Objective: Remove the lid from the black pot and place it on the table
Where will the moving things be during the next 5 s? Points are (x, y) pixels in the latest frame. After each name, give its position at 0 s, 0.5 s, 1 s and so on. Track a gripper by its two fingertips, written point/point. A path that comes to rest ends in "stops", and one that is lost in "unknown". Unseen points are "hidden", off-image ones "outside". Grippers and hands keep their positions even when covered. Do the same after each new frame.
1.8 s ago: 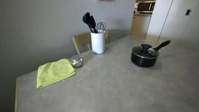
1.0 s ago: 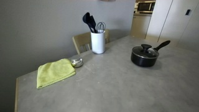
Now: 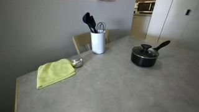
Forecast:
gripper: outside outside (174, 24)/(174, 27) (173, 24)/(172, 27) (165, 27)/(165, 30) (152, 36)/(152, 40) (148, 37)/(149, 42) (148, 45)/(149, 50) (146, 46)/(146, 51) (143, 46)/(143, 50) (142, 48)/(142, 49)

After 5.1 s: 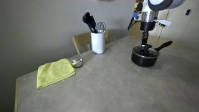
glass lid with black knob: (146, 52) (150, 47) (146, 45) (135, 50) (129, 49) (124, 49) (126, 48) (129, 49) (129, 50) (129, 50) (121, 54)
gripper: (143, 48)/(143, 49) (147, 44)/(147, 45) (142, 41)/(142, 42) (131, 46)/(130, 47) (124, 49)/(123, 51) (120, 45)/(120, 47) (122, 45)/(123, 46) (125, 46)/(127, 47) (124, 47)/(126, 48) (124, 47)/(126, 48) (116, 50)/(118, 51)

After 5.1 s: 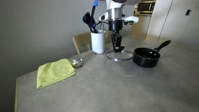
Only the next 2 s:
glass lid with black knob: (120, 55) (117, 67) (113, 73) (111, 74) (111, 74)
gripper: (115, 51)/(117, 53) (113, 63)/(113, 66) (109, 68)/(107, 71) (110, 67)/(104, 72) (111, 54)/(103, 61)

